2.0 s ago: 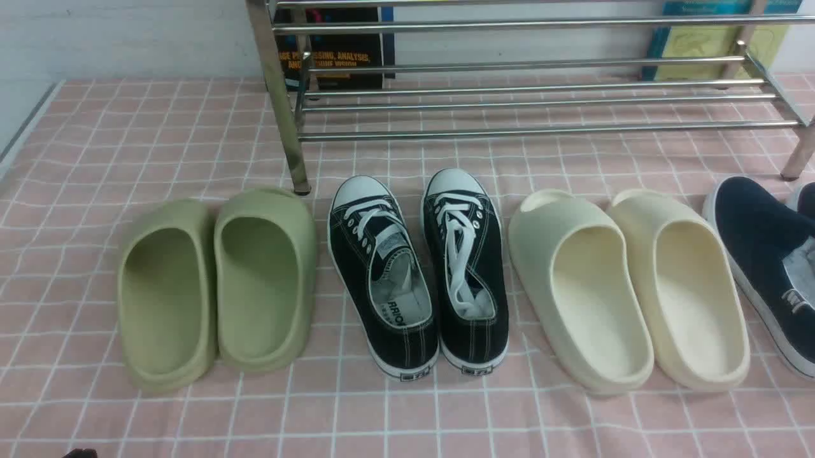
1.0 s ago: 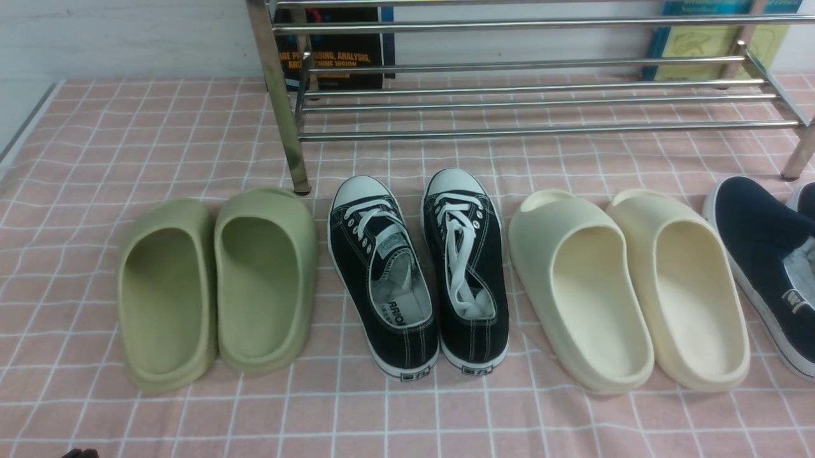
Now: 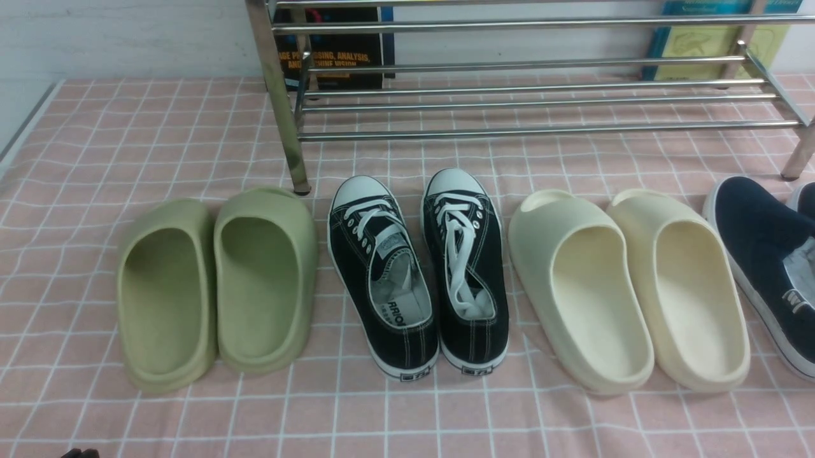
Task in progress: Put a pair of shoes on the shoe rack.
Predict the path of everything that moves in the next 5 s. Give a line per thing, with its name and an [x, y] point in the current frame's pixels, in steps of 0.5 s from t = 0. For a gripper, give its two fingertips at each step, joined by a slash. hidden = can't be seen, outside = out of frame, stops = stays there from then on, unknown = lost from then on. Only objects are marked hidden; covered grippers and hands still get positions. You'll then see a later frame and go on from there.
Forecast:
navy canvas shoe: [776, 268] [776, 268] [776, 268] [776, 268] [757, 231] [734, 185] [699, 134] [649, 92] stops
robot's right gripper: outside outside outside [788, 283]/outside [774, 300]/[790, 297] [803, 244]/[809, 243] [690, 140]/[694, 140] [631, 93]/[635, 92] [628, 99]/[635, 97] [646, 63]/[675, 55] [753, 149]/[763, 148]

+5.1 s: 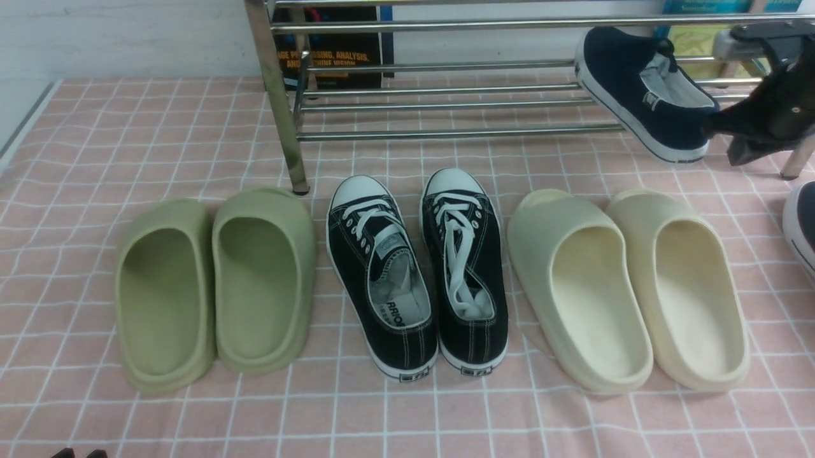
navy canvas shoe: [805, 224] [805, 224] [805, 224] [805, 224] [798, 207] [780, 144] [755, 103] [746, 102] [745, 103] [743, 104] [730, 93]
robot's right gripper: [737, 153]/[741, 153] [714, 155]/[727, 154] outside outside outside [797, 130]/[802, 129] [744, 98]/[748, 96] [724, 96]/[740, 90] outside [814, 194]/[814, 194] [770, 141]/[771, 141]

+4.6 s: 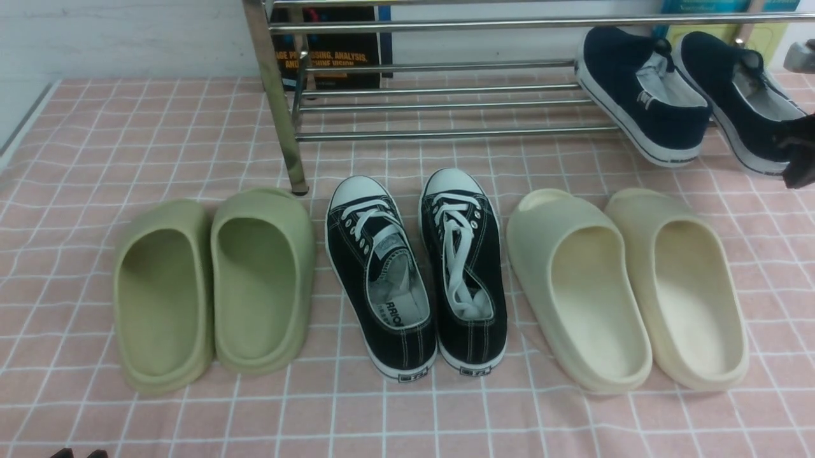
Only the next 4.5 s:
navy canvas shoe: [742, 103] [725, 89] stops
robot's right gripper: [790, 175]/[790, 175] [763, 142]/[764, 142] [772, 175]/[775, 175] outside outside outside outside outside stops

